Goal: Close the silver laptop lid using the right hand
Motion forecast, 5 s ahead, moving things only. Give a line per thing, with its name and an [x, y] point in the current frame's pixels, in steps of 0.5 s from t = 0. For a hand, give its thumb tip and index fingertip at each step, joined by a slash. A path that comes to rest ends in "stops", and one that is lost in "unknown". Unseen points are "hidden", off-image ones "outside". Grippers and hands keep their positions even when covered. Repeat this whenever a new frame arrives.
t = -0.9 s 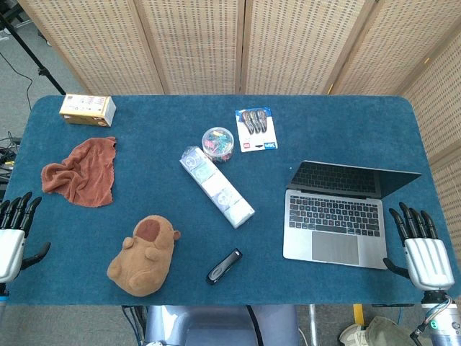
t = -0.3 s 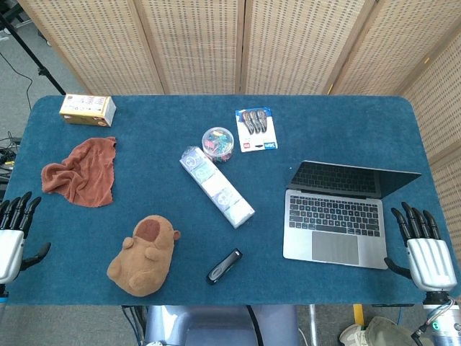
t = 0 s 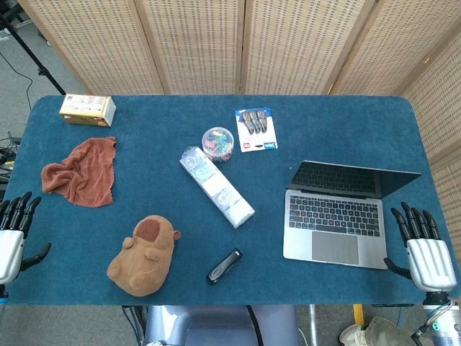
silver laptop: [341, 213] [341, 213] [341, 213] [341, 213] [341, 213] [341, 213] [341, 213] [341, 214] [339, 220] [337, 226] [338, 228]
left robot hand: [50, 244]/[40, 197] [48, 243]/[37, 197] [48, 243]/[36, 197] [48, 243]/[37, 197] [52, 244]/[42, 198] [55, 245]/[46, 199] [58, 246]/[50, 200] [60, 247]/[53, 201] [62, 248]/[56, 202] [65, 250]/[61, 204] [67, 251]/[64, 205]
right robot hand: [385, 259]/[392, 209] [382, 257]/[390, 207] [367, 236]/[373, 186] [356, 217]/[354, 167] [362, 201]/[358, 150] [366, 201]/[362, 150] [364, 205]/[359, 155] [362, 210]/[357, 163] [362, 221]/[356, 175] [363, 241]/[355, 195] [360, 264]/[353, 219]

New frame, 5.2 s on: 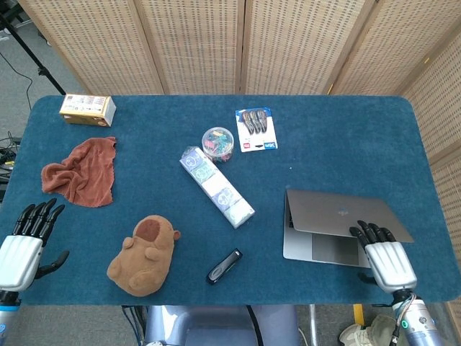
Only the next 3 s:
right robot hand: [359, 274]/[351, 228] [349, 288]/[339, 244] [343, 294]/[333, 252] [340, 300]/[329, 257] [340, 293]/[331, 251] [347, 259]/[342, 214] [390, 256]/[397, 205]

